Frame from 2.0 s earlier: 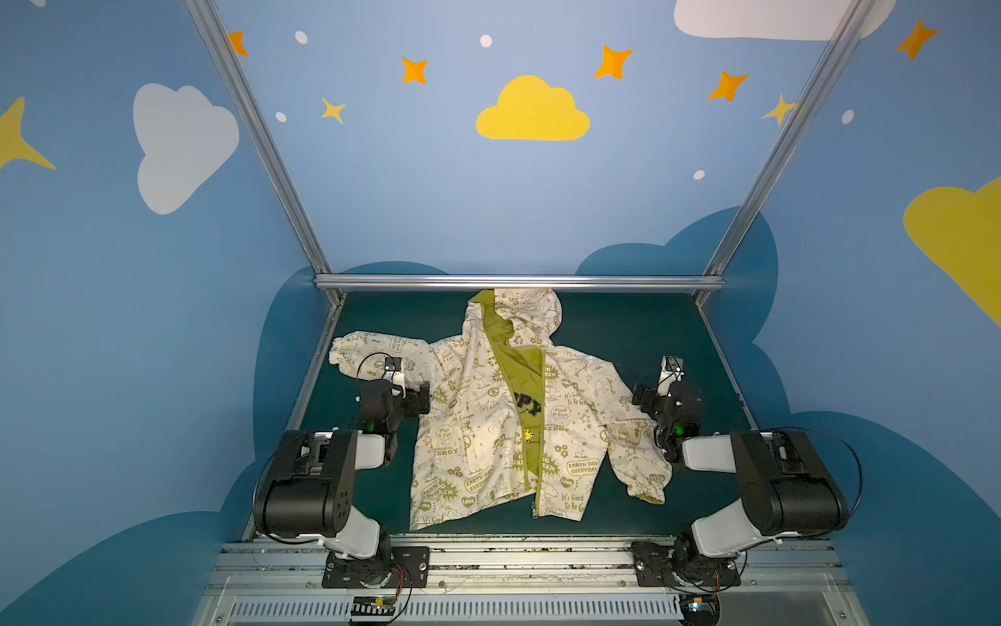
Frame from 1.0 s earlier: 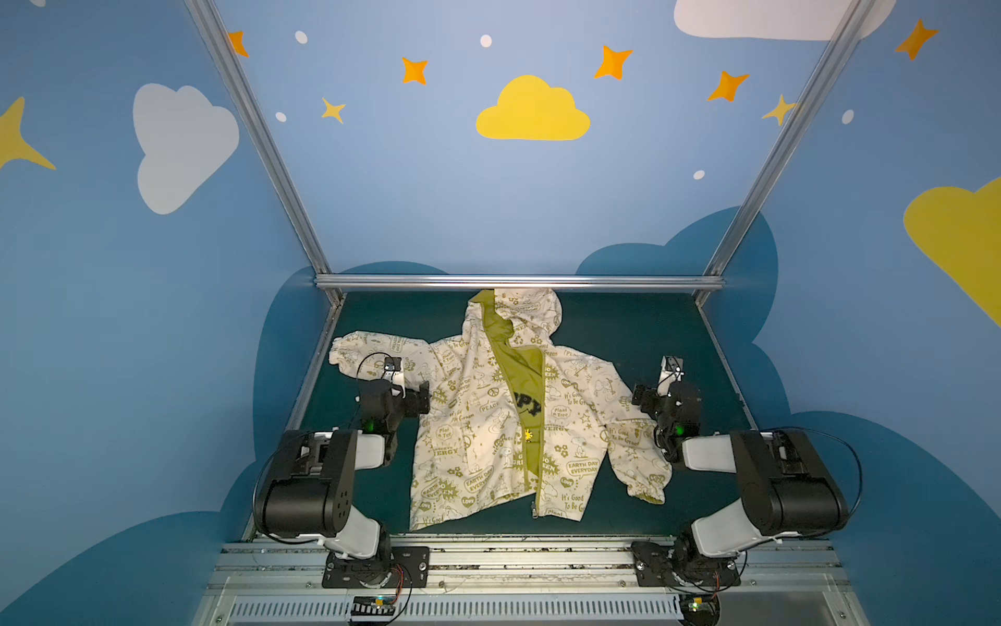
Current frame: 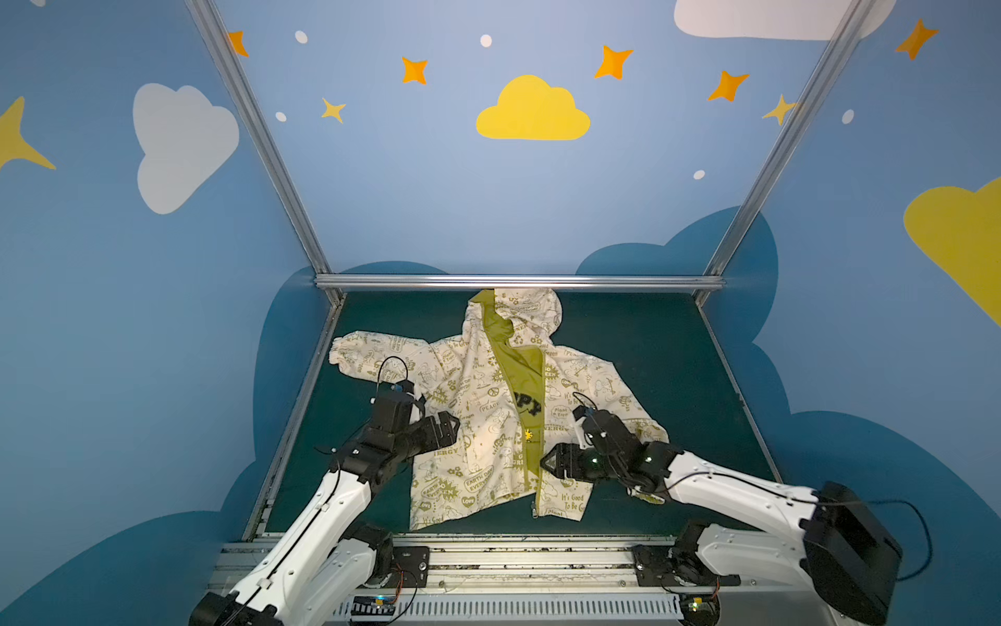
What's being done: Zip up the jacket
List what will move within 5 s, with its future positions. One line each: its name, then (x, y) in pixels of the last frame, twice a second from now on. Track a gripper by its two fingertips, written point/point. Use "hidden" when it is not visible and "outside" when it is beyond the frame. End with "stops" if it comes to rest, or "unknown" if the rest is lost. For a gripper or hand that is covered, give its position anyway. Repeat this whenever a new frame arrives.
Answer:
robot's left gripper: (423, 433)/(458, 423) (432, 456)/(463, 440) (435, 458)/(467, 443) (437, 457)/(469, 442) (443, 454)/(476, 440) (473, 455)/(503, 441) (451, 450)/(478, 434) (438, 463)/(468, 445) (465, 455)/(488, 437) (463, 445)/(476, 424) (458, 442)/(470, 419)
robot's right gripper: (541, 463)/(564, 467) (514, 459)/(532, 462) (504, 462)/(517, 466) (511, 463)/(519, 465) (519, 460)/(520, 460) (514, 442)/(515, 442) (483, 431)/(483, 431) (449, 433)/(449, 433) (444, 430)/(444, 430) (452, 431)/(452, 431) (467, 426)/(467, 426)

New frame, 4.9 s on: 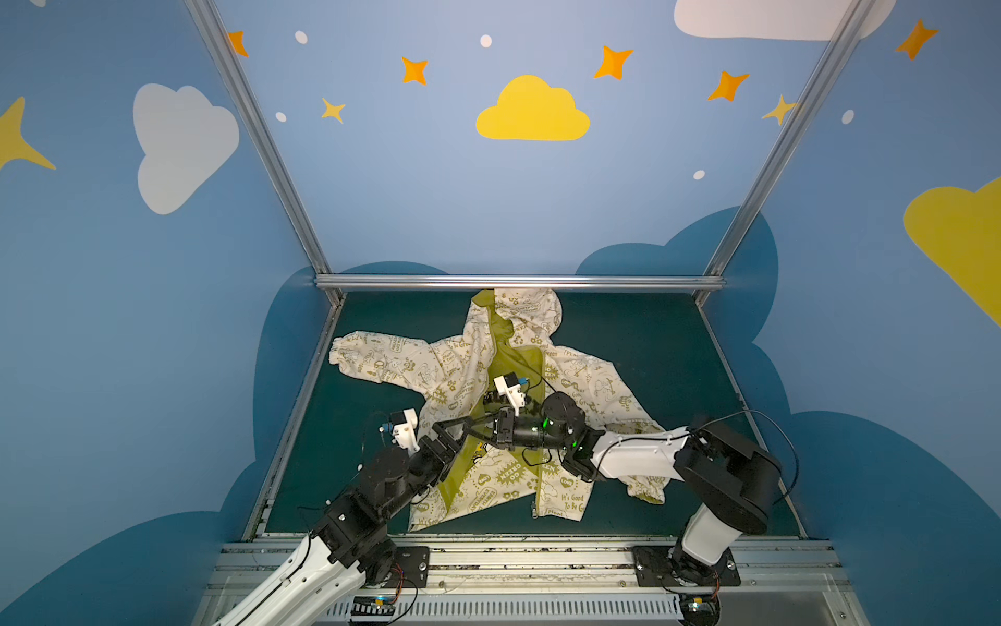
robot's left gripper: (459, 443)/(471, 420) (456, 439)/(465, 425) (453, 440)/(456, 436) (449, 440)/(449, 440) (446, 435)/(446, 435) (445, 436)/(448, 431) (444, 436)/(449, 431) (444, 436)/(448, 432) (447, 436)/(448, 435) (455, 441)/(456, 441) (460, 443)/(461, 442)
robot's right gripper: (464, 428)/(464, 428) (472, 424)/(472, 425) (473, 422)/(473, 422) (469, 418)/(469, 418) (459, 423)/(459, 423) (455, 429)/(455, 429) (450, 426)/(450, 427) (447, 427)/(447, 427) (448, 426)/(452, 432) (517, 455)/(540, 462) (540, 502)/(569, 501)

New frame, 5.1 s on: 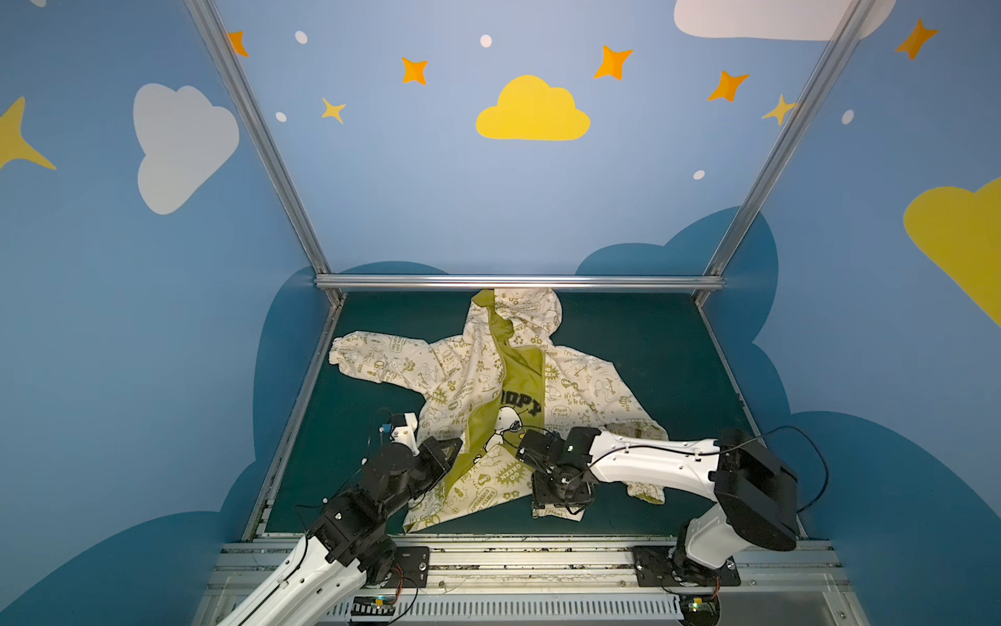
robot's left gripper: (460, 443)/(461, 442) (459, 444)/(459, 443) (457, 448)/(457, 447) (472, 439)/(472, 438) (473, 428)/(473, 428) (484, 429)/(484, 430) (487, 425)/(487, 425) (480, 420)/(480, 420) (483, 414)/(484, 415) stops
robot's right gripper: (540, 503)/(568, 502) (539, 512)/(558, 512) (549, 516)/(553, 516) (546, 504)/(546, 504) (546, 463)/(547, 463) (538, 457)/(539, 456) (522, 449)/(522, 449) (517, 434)/(517, 434) (508, 430)/(509, 429) stops

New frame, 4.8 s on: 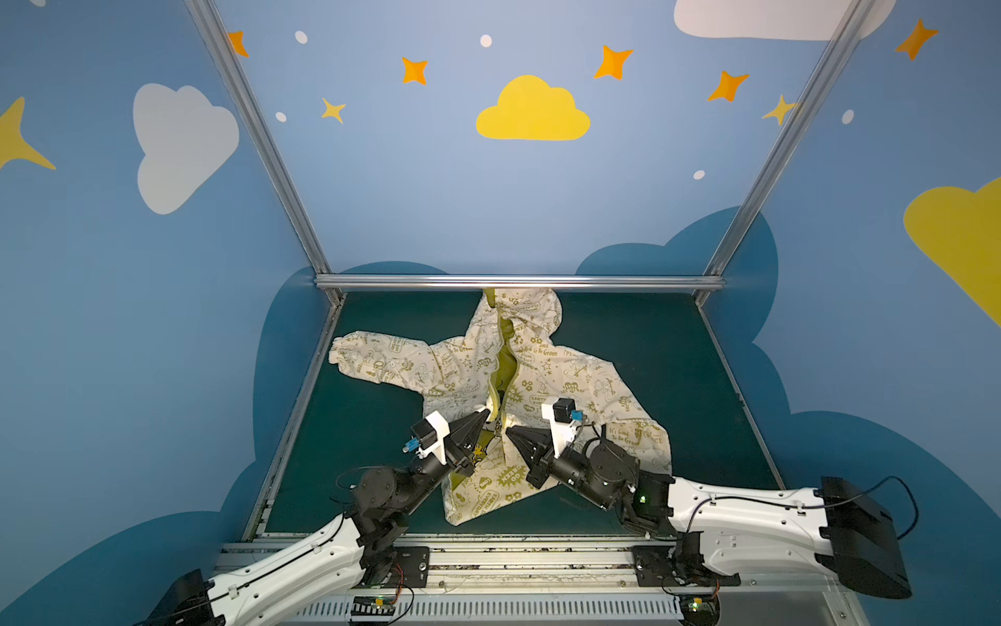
robot's left gripper: (487, 409)/(488, 410) (492, 411)/(493, 412) (492, 411)/(493, 412) (492, 408)/(493, 408) (496, 407)/(496, 408) (505, 404)/(506, 405) (513, 402)/(513, 402) (514, 400)/(515, 400) (474, 366)/(475, 366) (489, 413)/(489, 413) (493, 440)/(494, 441)
robot's right gripper: (507, 430)/(508, 430) (508, 427)/(509, 427) (508, 426)/(508, 425) (507, 423)/(508, 423) (511, 422)/(511, 421) (517, 419)/(518, 418) (524, 418)/(525, 417) (528, 415)/(529, 415) (569, 400)/(570, 400) (585, 467)/(585, 467) (578, 508)/(579, 508)

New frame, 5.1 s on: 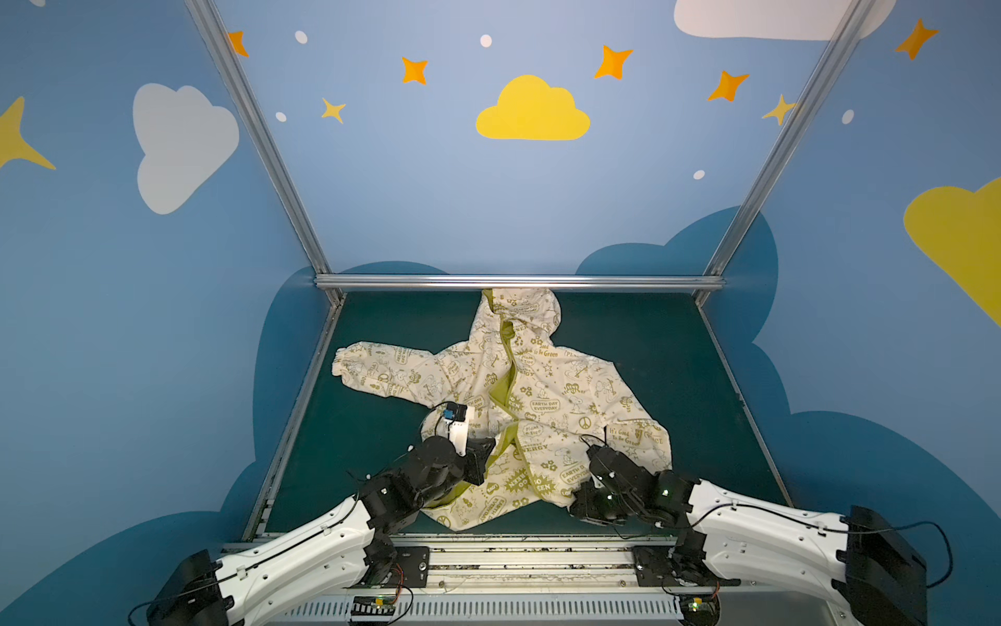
robot's left gripper: (493, 441)/(493, 441) (482, 433)/(482, 433) (486, 433)/(487, 433) (475, 429)/(475, 429) (478, 415)/(478, 415) (486, 394)/(487, 394) (481, 408)/(482, 408) (476, 419)/(477, 419) (474, 414)/(474, 414) (474, 416)/(474, 416) (477, 399)/(478, 399)
robot's right gripper: (571, 511)/(572, 511) (551, 498)/(552, 498) (551, 508)/(571, 506) (536, 484)/(559, 480) (548, 446)/(568, 446) (559, 439)/(582, 428) (566, 537)/(585, 511) (557, 528)/(571, 509) (554, 521)/(567, 505) (553, 510)/(553, 510) (534, 449)/(534, 448)

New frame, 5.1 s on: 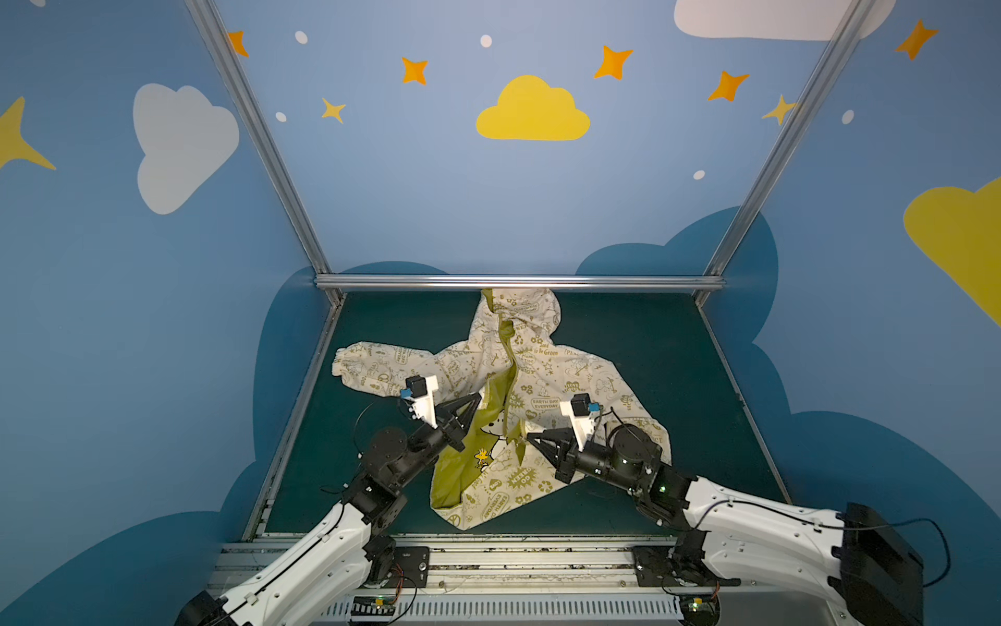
robot's left gripper: (479, 395)/(479, 395) (476, 378)/(477, 378) (476, 362)/(477, 362) (472, 362)/(473, 363) (468, 361)/(468, 361) (462, 354)/(462, 354) stops
robot's right gripper: (527, 437)/(528, 436) (512, 378)/(512, 377) (507, 384)/(507, 384) (488, 381)/(488, 380) (487, 381)/(487, 380) (495, 372)/(495, 371) (498, 361)/(498, 361) stops

